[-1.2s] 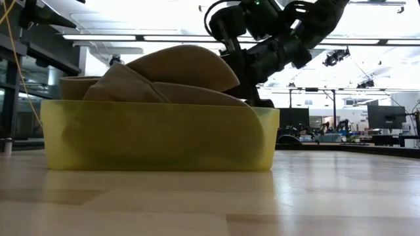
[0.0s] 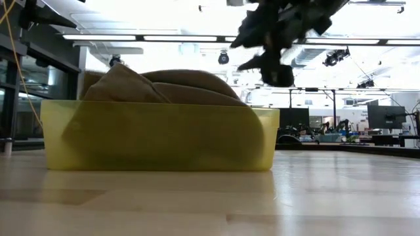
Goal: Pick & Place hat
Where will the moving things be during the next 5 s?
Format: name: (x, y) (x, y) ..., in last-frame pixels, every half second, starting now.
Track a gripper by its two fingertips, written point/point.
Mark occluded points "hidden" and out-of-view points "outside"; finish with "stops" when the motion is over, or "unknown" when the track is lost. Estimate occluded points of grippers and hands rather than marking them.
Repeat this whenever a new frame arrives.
robot's left gripper: (77, 26)/(87, 4) (77, 26)/(87, 4) (81, 19)/(84, 11) (80, 19)/(80, 19) (89, 30)/(89, 30) (101, 52)/(101, 52) (111, 71)/(111, 71) (117, 81)/(117, 81) (118, 83)/(118, 83) stops
robot's right gripper: (232, 46)/(237, 67) (276, 27)/(277, 36) (313, 27)/(313, 27) (338, 18)/(338, 18) (333, 42)/(333, 42) (321, 62)/(321, 62) (317, 74)/(317, 74) stops

